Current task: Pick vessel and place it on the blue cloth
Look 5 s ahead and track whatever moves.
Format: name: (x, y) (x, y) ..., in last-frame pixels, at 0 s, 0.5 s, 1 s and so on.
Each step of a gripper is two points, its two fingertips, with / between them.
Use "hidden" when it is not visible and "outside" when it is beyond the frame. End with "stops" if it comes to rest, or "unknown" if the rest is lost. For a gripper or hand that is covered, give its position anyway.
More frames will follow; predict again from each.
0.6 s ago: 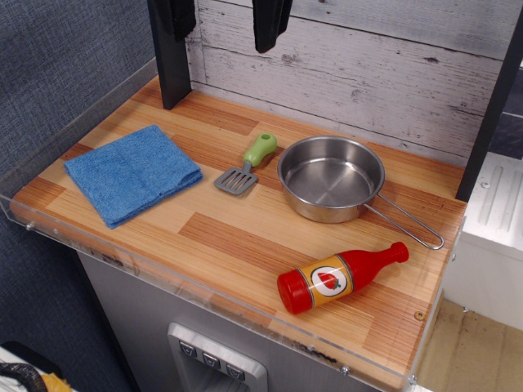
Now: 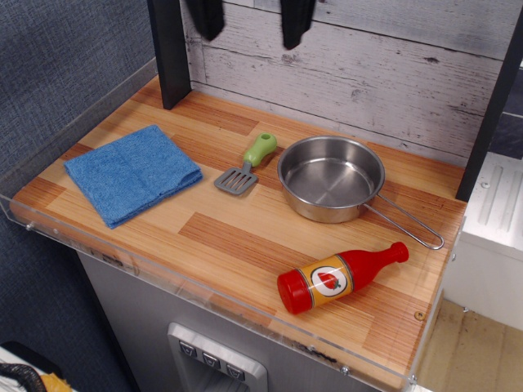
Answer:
steel pan with wire handle: (334, 180) (334, 180) (334, 180) (334, 180) (334, 180) (338, 182) (343, 185) (340, 177) (306, 123) (256, 79) (178, 90)
black robot gripper: (210, 39)/(291, 48) (232, 69)/(305, 79) (253, 98)/(319, 109) (255, 128)/(312, 139) (256, 157)/(306, 169) (265, 169)/(302, 179) (279, 170)/(300, 176) (282, 158)/(292, 162) (244, 101)/(254, 104) (189, 57)/(201, 60) (112, 73)/(124, 77)

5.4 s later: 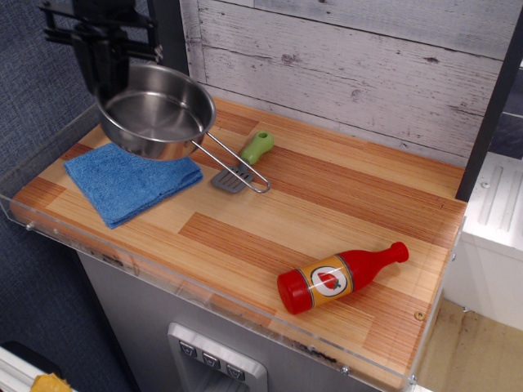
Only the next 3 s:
steel pan with wire handle: (159, 114) (174, 147) (190, 164) stops
black robot gripper: (97, 96)/(109, 100) (118, 129)/(128, 132) (134, 149)/(145, 153) (127, 149)/(156, 154) (121, 148)/(168, 155) (145, 106)/(194, 118) (170, 65)/(220, 80)

